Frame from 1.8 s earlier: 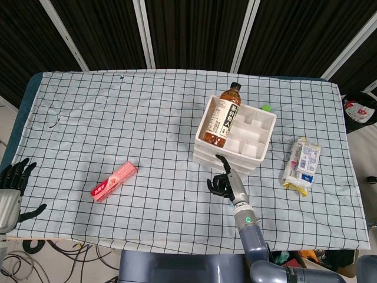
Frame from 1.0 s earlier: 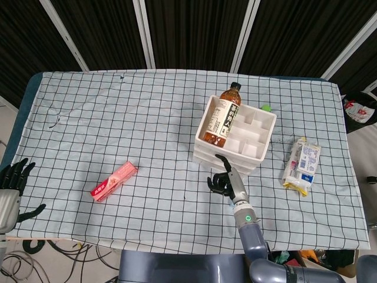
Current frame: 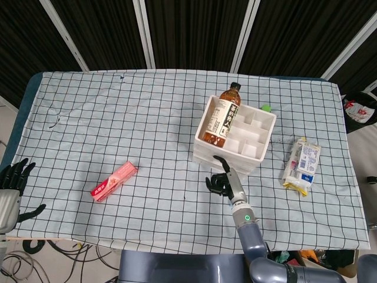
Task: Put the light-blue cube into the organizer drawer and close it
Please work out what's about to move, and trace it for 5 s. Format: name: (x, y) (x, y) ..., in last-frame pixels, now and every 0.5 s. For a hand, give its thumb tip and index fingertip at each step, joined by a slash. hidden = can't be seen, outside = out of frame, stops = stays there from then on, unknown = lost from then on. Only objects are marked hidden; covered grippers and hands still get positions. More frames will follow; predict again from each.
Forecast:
clear plastic drawer: (232, 139) (229, 147) (229, 147) (229, 147) (229, 147) (227, 150) (226, 155) stops
right robot hand: (207, 178)/(214, 156) (205, 186)/(211, 163) (203, 196)/(210, 167) (208, 198)/(212, 164) (219, 191)/(225, 161) (224, 189)/(226, 166) (222, 194)/(223, 171) (224, 203)/(227, 171) (250, 211)/(258, 172) (261, 226)/(267, 188) (248, 229)/(251, 198)

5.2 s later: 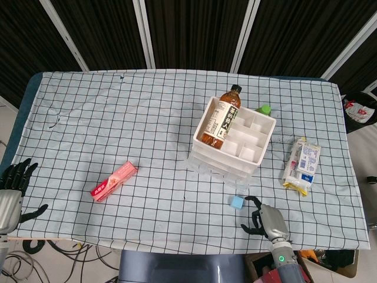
light-blue cube: (237, 202) (237, 202) (237, 202) (237, 204) (244, 207) (252, 200) (240, 183) (230, 171) (230, 166) stops
right robot hand: (242, 225)/(245, 198) (241, 217)/(244, 195) (235, 213)/(239, 195) (234, 210)/(238, 198) (241, 212)/(244, 200) (248, 206)/(251, 192) (237, 190)/(240, 176) (228, 179)/(231, 163) (229, 180)/(234, 155) (222, 196)/(229, 189) (209, 211)/(217, 214)

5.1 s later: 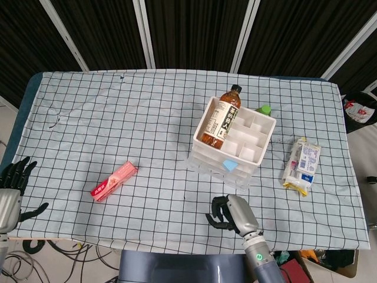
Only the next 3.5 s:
clear plastic drawer: (226, 157) (226, 157) (226, 157) (226, 154) (230, 143) (233, 137) stops
right robot hand: (207, 214)/(214, 216) (193, 207)/(200, 209) (186, 199)/(193, 202) (187, 186)/(193, 189) (198, 176)/(203, 179) (206, 172)/(211, 176) (212, 171)/(217, 175) (215, 181)/(221, 185)

